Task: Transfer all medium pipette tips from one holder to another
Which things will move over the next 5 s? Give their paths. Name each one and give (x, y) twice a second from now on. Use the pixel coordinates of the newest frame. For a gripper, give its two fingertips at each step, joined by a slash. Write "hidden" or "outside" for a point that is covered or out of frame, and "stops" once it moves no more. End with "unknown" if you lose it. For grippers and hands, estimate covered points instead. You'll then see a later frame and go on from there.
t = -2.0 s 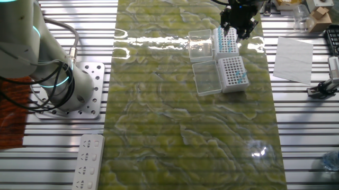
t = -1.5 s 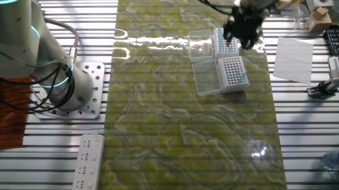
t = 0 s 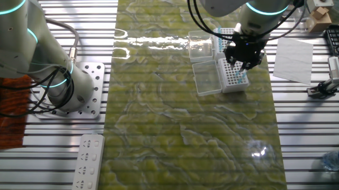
blue pipette tip: (237, 74) (237, 74) (237, 74) (237, 74) (236, 74) (236, 74) (235, 74) (237, 72) (240, 60) (243, 46) (242, 30)
gripper: (233, 68)/(240, 71) (234, 69)/(239, 71) (236, 68)/(241, 70) (236, 69)/(241, 71) (234, 71)/(239, 72) (235, 72)/(237, 73) (235, 74)/(236, 74) (238, 69)/(239, 69) (245, 53)/(246, 53) (244, 38)/(246, 39) (242, 26)/(243, 27)

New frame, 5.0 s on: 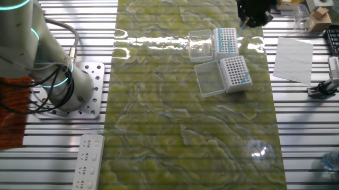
blue pipette tip: (242, 30) (237, 27) (236, 28) (235, 28) (234, 28) (233, 28) (232, 29) (231, 30) (230, 31) (229, 33) (228, 35)
gripper: (242, 26)/(243, 27) (238, 23)/(239, 24) (236, 25)/(237, 27) (234, 26)/(235, 27) (234, 26)/(235, 27) (234, 25)/(235, 26) (232, 27)/(233, 28) (231, 26)/(233, 27) (231, 27)/(232, 28) (232, 29)/(233, 31) (238, 42)/(244, 46)

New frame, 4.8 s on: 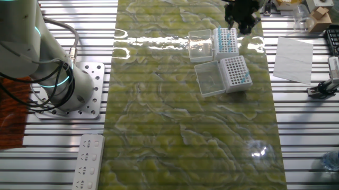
blue pipette tip: (246, 75) (246, 75) (246, 75) (246, 75) (246, 75) (246, 75) (246, 75) (246, 75) (246, 75) (246, 75) (247, 63)
gripper: (232, 33)/(239, 39) (247, 53)/(252, 57) (246, 62)/(251, 65) (245, 68)/(250, 71) (244, 71)/(249, 74) (244, 72)/(249, 75) (244, 72)/(249, 74) (244, 72)/(249, 74) (244, 72)/(249, 74) (244, 72)/(249, 74) (249, 59)/(251, 60)

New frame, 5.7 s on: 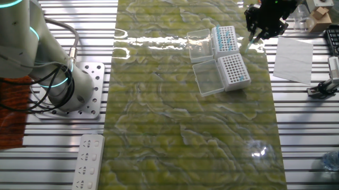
blue pipette tip: (248, 46) (245, 32) (239, 22) (235, 19) (232, 21) (230, 22) (229, 22) stops
gripper: (252, 39)/(253, 40) (246, 25)/(247, 26) (240, 16)/(241, 17) (236, 16)/(237, 17) (233, 17)/(234, 18) (231, 18)/(232, 19) (230, 18)/(231, 19) stops

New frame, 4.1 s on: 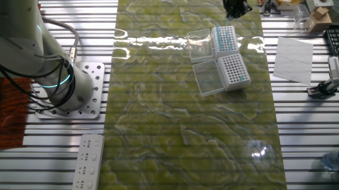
gripper: (229, 19)/(230, 20) (228, 19)/(229, 20) (228, 19)/(229, 20) (228, 20)/(229, 21) (228, 21)/(229, 22) (226, 21)/(231, 26) (230, 31)/(238, 37) (235, 53)/(244, 59) (237, 61)/(247, 67) (236, 70)/(246, 75) (235, 74)/(245, 79)

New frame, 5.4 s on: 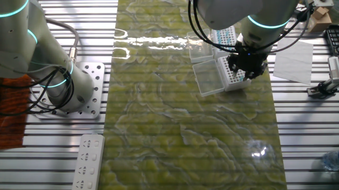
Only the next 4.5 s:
blue pipette tip: (241, 79) (241, 80) (244, 70) (246, 57) (247, 49) (245, 44) (242, 39) (240, 37) stops
gripper: (236, 75)/(245, 80) (241, 77)/(244, 78) (246, 70)/(248, 70) (251, 52)/(253, 52) (251, 37)/(252, 38) (249, 32)/(250, 33) (243, 33)/(244, 34) (242, 34)/(243, 35) (240, 35)/(242, 36) (239, 36)/(241, 37)

